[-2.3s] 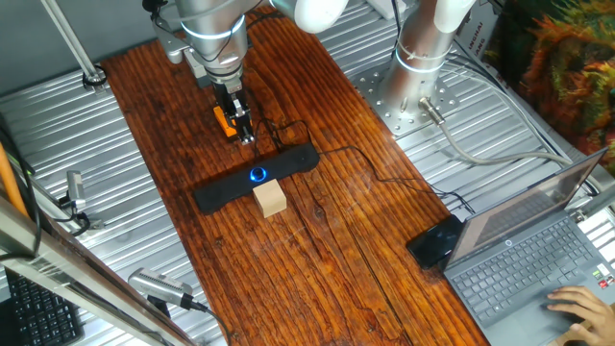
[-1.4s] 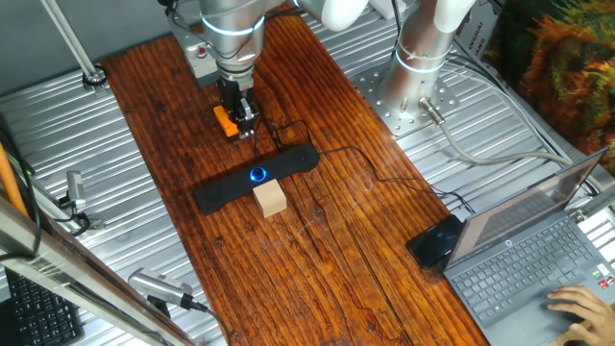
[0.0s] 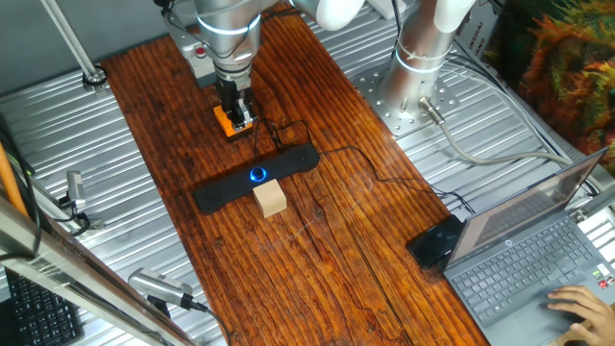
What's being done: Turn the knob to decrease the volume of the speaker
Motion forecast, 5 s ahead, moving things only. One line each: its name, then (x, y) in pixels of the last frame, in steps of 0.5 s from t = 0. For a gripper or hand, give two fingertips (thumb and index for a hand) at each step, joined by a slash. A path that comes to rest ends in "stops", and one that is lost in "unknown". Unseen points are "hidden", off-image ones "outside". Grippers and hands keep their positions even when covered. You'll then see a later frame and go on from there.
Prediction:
gripper: (238, 128)/(238, 128) (238, 128)/(238, 128) (239, 129)/(239, 129) (253, 148)/(253, 148) (259, 160)/(259, 160) (260, 162)/(260, 162) (260, 163)/(260, 163) stops

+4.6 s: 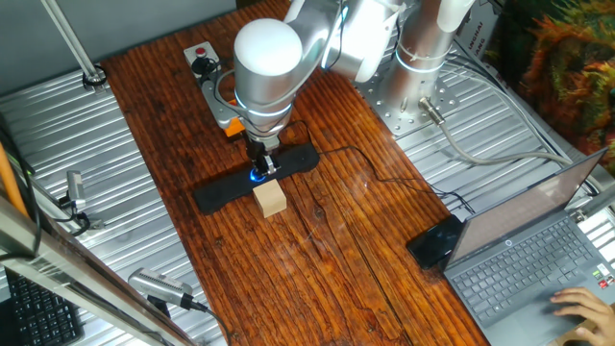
human hand: (576, 331)/(554, 312) (570, 326)/(549, 309) (566, 326)/(546, 308) (563, 332)/(545, 312) (561, 333)/(541, 309) (564, 337)/(543, 317) (566, 337)/(544, 319) (567, 336)/(545, 318) (566, 333)/(547, 316) (564, 332)/(544, 313) (570, 329)/(551, 314)

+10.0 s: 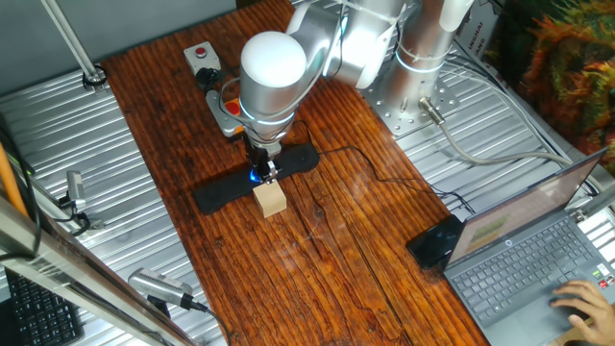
human hand: (570, 317)/(552, 304) (575, 323)/(555, 313) (565, 330)/(547, 309) (567, 331)/(549, 313) (569, 333)/(551, 317) (564, 329)/(545, 312) (564, 331)/(548, 314) (569, 334)/(550, 318) stops

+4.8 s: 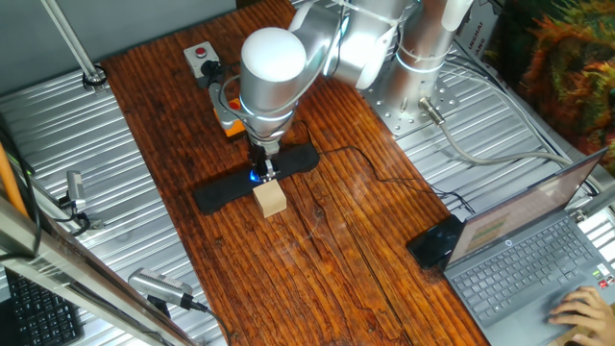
human hand: (573, 337)/(549, 321) (569, 333)/(547, 313) (567, 330)/(546, 308) (570, 329)/(549, 306) (567, 332)/(544, 312) stops

